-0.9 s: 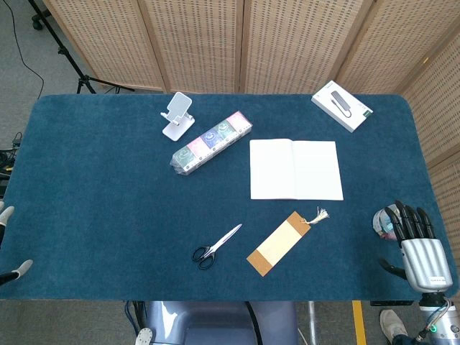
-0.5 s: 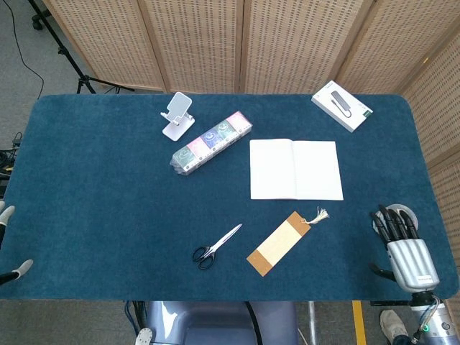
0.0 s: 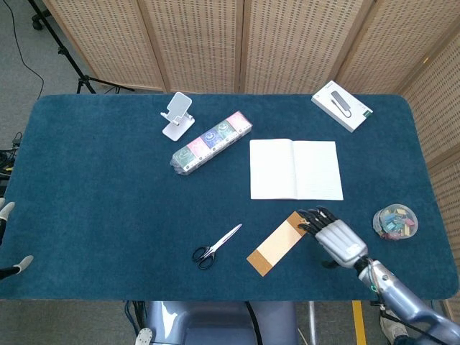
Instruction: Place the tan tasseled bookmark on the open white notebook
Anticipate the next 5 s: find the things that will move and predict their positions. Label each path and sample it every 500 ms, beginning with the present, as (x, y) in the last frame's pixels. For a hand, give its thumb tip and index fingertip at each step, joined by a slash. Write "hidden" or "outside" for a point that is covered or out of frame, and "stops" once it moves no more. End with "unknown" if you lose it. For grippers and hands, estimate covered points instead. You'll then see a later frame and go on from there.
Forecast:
tan tasseled bookmark: (279, 244) (279, 244) (279, 244) (279, 244) (280, 245) (284, 243) (298, 188) (308, 158) (312, 159) (316, 164) (312, 165)
left robot hand: (32, 257)/(13, 203) (31, 255)/(12, 202) (32, 256)/(14, 203) (32, 255)/(14, 202) (33, 255)/(16, 202) (34, 255)/(16, 202) (33, 251)/(16, 199) (35, 247)/(17, 196) (37, 245)/(19, 194) stops
right robot hand: (323, 264)/(299, 226) (298, 259)/(273, 228) (296, 257)/(273, 229) (290, 251)/(271, 230) (289, 251)/(271, 231) (291, 250)/(272, 229) (299, 196)/(280, 176) (303, 167)/(281, 146) (303, 166)/(278, 147) (304, 169)/(280, 155) (305, 170)/(283, 158)

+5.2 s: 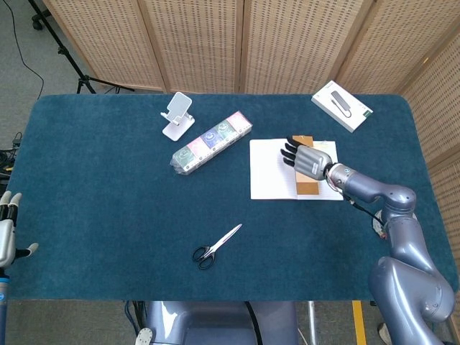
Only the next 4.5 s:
right robot hand: (305, 170)/(284, 160) (305, 168)/(283, 149) (308, 183)/(287, 159) (311, 196)/(294, 174) (314, 201)/(300, 181) (314, 203)/(300, 186) (314, 204)/(299, 188) (312, 203)/(298, 187) (310, 201)/(295, 179) (304, 193)/(293, 160)

